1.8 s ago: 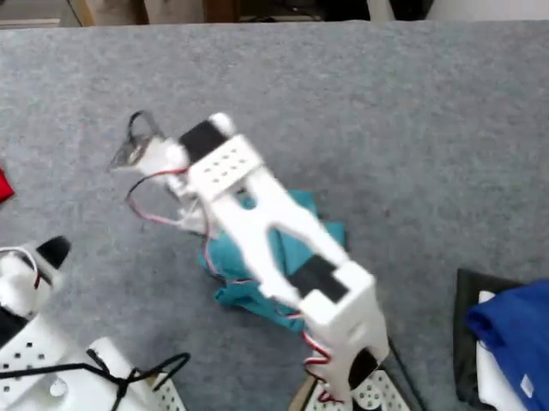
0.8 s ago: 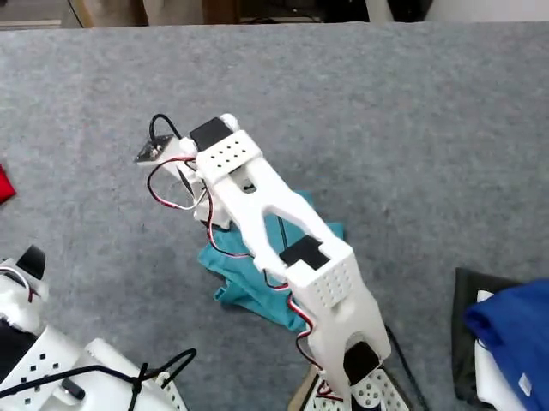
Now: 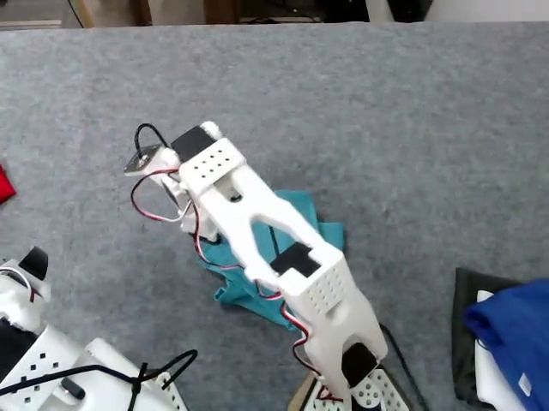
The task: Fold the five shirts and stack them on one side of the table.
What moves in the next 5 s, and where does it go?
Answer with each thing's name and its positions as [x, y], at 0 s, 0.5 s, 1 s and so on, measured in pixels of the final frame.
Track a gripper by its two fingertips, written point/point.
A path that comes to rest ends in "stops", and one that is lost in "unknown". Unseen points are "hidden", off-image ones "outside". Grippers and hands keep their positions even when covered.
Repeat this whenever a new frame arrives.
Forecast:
teal T-shirt: [273, 255] [273, 255] [273, 255] [281, 246] [300, 224] [316, 208] [316, 214] stops
left gripper: [45, 253]/[38, 247] [46, 253]/[38, 247] [46, 253]/[38, 247] [71, 246]/[63, 240] [131, 228]/[125, 222] [193, 207]/[186, 203] [243, 182]/[226, 189] [259, 182]/[238, 189] [265, 188]/[243, 190] [263, 177]/[238, 182] [262, 174]/[240, 180]
right gripper: [214, 244]/[228, 233] [222, 239]/[232, 230] [229, 233]/[237, 228] [269, 204]/[275, 201] [359, 138]/[366, 137] [428, 102]/[435, 102] [420, 154]/[427, 154] stops

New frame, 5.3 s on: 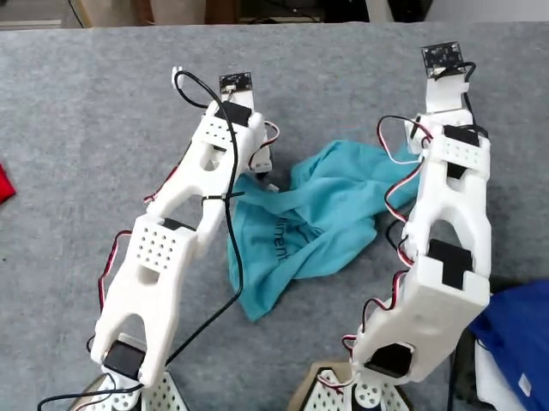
teal T-shirt: [316, 214] [316, 214] [316, 214] [316, 214] [304, 184] [308, 178] [314, 203] [317, 264] [315, 227] [302, 192] [288, 156]
left gripper: [262, 180]/[245, 183] [254, 190]/[243, 189] [252, 192]/[241, 193] [240, 189]/[235, 188] [225, 114]/[218, 114] [147, 91]/[136, 92] [64, 110]/[49, 111] [56, 173]/[41, 175] [88, 138]/[75, 140] [113, 110]/[103, 111] [137, 82]/[131, 82]
right gripper: [419, 158]/[426, 158] [419, 159]/[425, 159] [417, 162]/[424, 162] [417, 163]/[424, 163] [444, 88]/[452, 88] outside outside outside outside outside [380, 10]/[389, 9]

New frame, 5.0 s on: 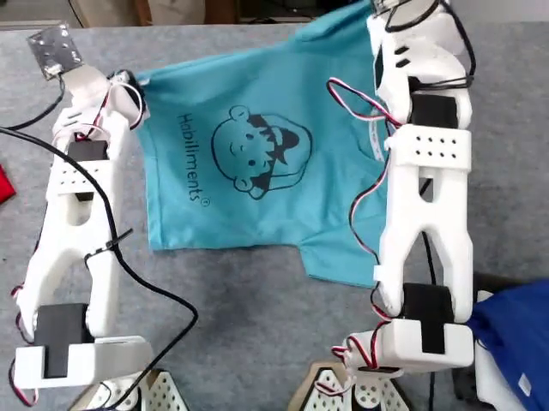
teal T-shirt: [288, 156] [288, 197] [287, 202] [287, 204] [287, 204] [287, 206] [287, 207] [286, 208] [284, 204] stops
left gripper: [137, 82]/[131, 82] [158, 150]/[152, 152] [180, 201]/[173, 204] [174, 218]/[167, 221] [176, 219]/[166, 223] [168, 202]/[150, 208] [176, 177]/[156, 185] [184, 172]/[172, 177] [175, 159]/[167, 161] [168, 166]/[160, 168] [167, 194]/[157, 195]
right gripper: [380, 10]/[389, 9] [383, 107]/[390, 104] [387, 201]/[394, 197] [389, 252]/[396, 248] [383, 276]/[390, 271] [382, 277]/[397, 267] [378, 239]/[395, 228] [370, 190]/[382, 184] [373, 159]/[380, 156] [380, 162]/[387, 159] [387, 183]/[394, 180]

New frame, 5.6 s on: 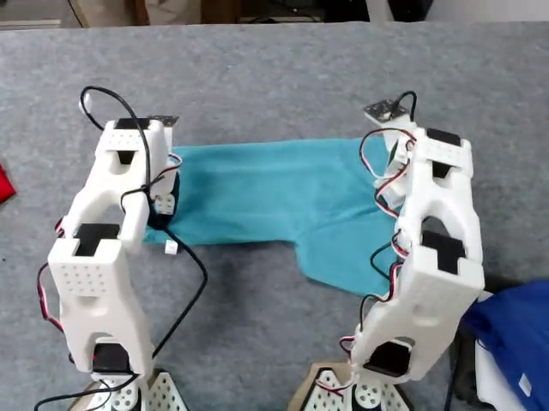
teal T-shirt: [284, 202] [282, 202] [282, 202] [281, 202] [281, 202] [281, 202] [281, 202] [279, 200] [274, 194] [268, 188] [264, 184]
left gripper: [165, 227]/[154, 228] [147, 221]/[138, 222] [140, 220]/[130, 222] [127, 220]/[118, 223] [99, 222]/[93, 225] stops
right gripper: [395, 208]/[401, 205] [385, 227]/[392, 221] [369, 262]/[376, 254] [355, 293]/[363, 282] [352, 299]/[361, 284] [354, 287]/[363, 273] [357, 278]/[363, 268] [358, 262]/[362, 256] [353, 221]/[357, 215] [348, 180]/[352, 174] [350, 158]/[354, 151]

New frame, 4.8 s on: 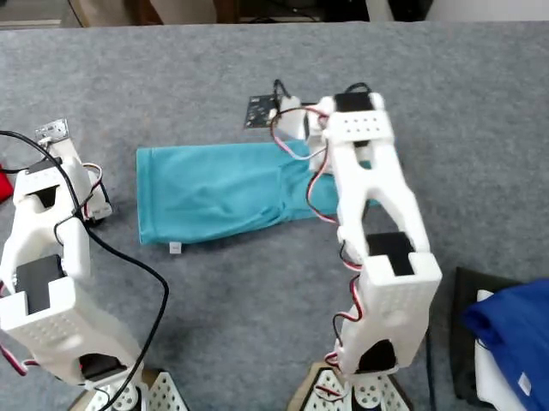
teal T-shirt: [264, 185] [264, 184] [265, 183] [265, 182] [265, 182] [263, 180] [254, 180] [240, 181] [213, 185] [221, 182] [246, 179]
left gripper: [99, 222]/[93, 225] [99, 222]/[93, 225] [99, 220]/[92, 224] [131, 210]/[110, 211] [161, 207]/[132, 209] [158, 202]/[136, 202] [144, 200]/[134, 201] [127, 199]/[119, 201] [98, 203]/[90, 205] [141, 174]/[132, 176] [219, 162]/[211, 162]
right gripper: [346, 156]/[349, 150] [356, 160]/[360, 152] [360, 152]/[367, 142] [359, 145]/[368, 138] [359, 145]/[367, 140] [361, 143]/[369, 138] [371, 136]/[379, 131] [374, 134]/[382, 129] [391, 133]/[399, 128] [420, 131]/[428, 126] [440, 131]/[447, 127]

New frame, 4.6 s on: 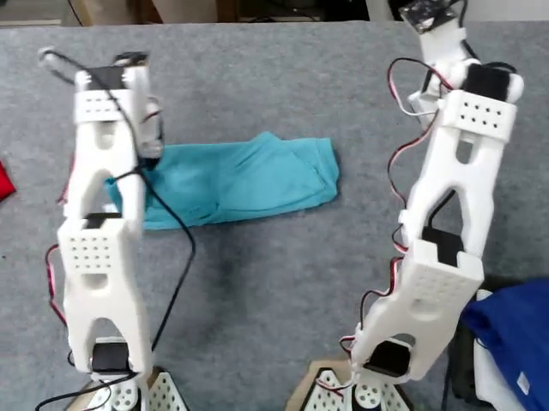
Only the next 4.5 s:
teal T-shirt: [225, 181] [250, 179] [267, 177] [273, 175] [275, 174] [271, 175] [270, 176] [270, 176] [274, 187] [275, 187]
left gripper: [153, 167]/[144, 168] [232, 162]/[224, 162] [293, 162]/[285, 162] [328, 169]/[318, 169] [326, 162]/[309, 165] [242, 143]/[232, 144] [206, 152]/[198, 154] [202, 156]/[194, 158] stops
right gripper: [426, 130]/[434, 126] [441, 131]/[449, 127] [447, 131]/[455, 127] [447, 131]/[455, 127] [437, 130]/[444, 125] [384, 124]/[393, 119] [314, 157]/[322, 151] [297, 177]/[305, 171] [321, 190]/[329, 184] [340, 194]/[347, 188]

